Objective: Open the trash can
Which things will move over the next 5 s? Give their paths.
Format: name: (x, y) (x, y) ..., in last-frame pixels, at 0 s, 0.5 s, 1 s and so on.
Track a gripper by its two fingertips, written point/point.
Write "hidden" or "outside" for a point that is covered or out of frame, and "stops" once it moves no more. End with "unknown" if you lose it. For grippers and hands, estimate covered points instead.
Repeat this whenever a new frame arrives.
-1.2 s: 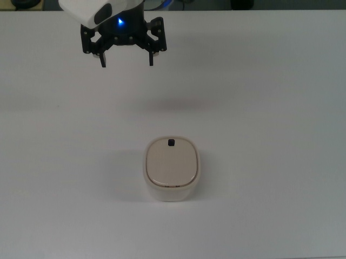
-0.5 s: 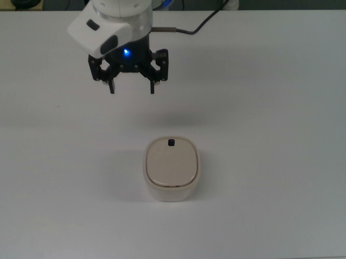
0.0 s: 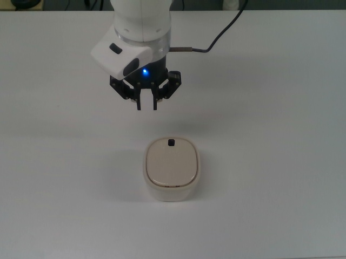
beige trash can lid: (172, 162) (172, 162) (172, 162) (172, 163) (173, 163) (173, 168) (173, 174) stops
gripper: (139, 108)/(155, 108) (159, 131)/(159, 131) (166, 139)/(166, 139) (169, 143)/(169, 143) (170, 143)/(171, 143) (147, 116)/(172, 118) (132, 75)/(175, 79) (119, 65)/(162, 69) (117, 65)/(160, 69) (115, 65)/(157, 69) (105, 64)/(148, 70)

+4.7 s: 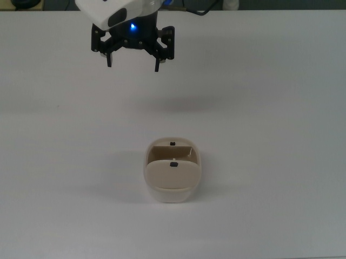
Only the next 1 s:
gripper: (111, 65)/(154, 69) (104, 64)/(147, 70) (100, 64)/(143, 70)

